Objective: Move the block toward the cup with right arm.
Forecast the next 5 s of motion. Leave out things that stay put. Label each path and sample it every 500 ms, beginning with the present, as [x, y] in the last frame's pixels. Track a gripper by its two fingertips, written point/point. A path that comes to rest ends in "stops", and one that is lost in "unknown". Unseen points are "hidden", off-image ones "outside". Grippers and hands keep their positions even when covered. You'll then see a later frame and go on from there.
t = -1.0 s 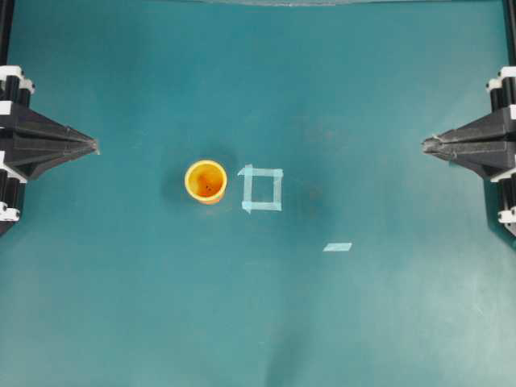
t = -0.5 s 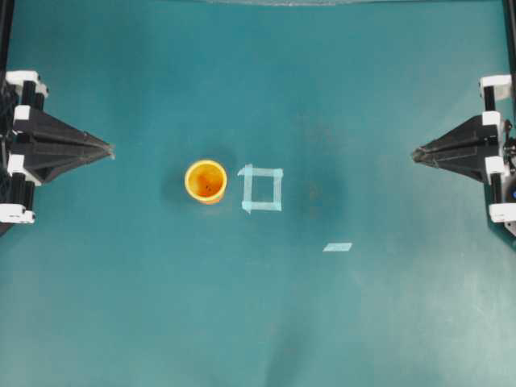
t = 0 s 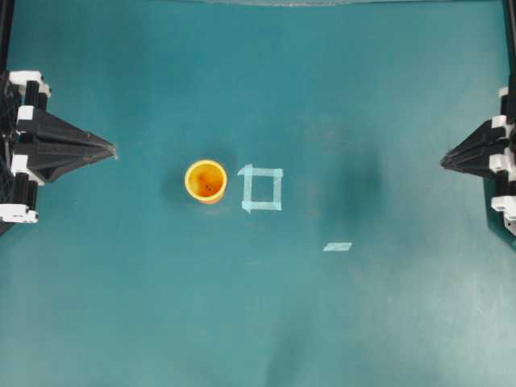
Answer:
orange block: hidden [466, 153] [466, 153] [466, 153] [466, 153] [466, 153] [465, 153] [430, 134] [394, 116] [339, 118] [271, 133]
robot's right gripper: [448, 174]/[450, 158] [467, 179]/[472, 165] [461, 179]/[489, 144] [455, 179]/[499, 161] [451, 171]/[499, 167] [456, 161]/[503, 159] [444, 164]/[490, 160] [435, 150]/[468, 147] [389, 129]/[415, 108] [331, 112]/[347, 77] [234, 122]/[248, 84]

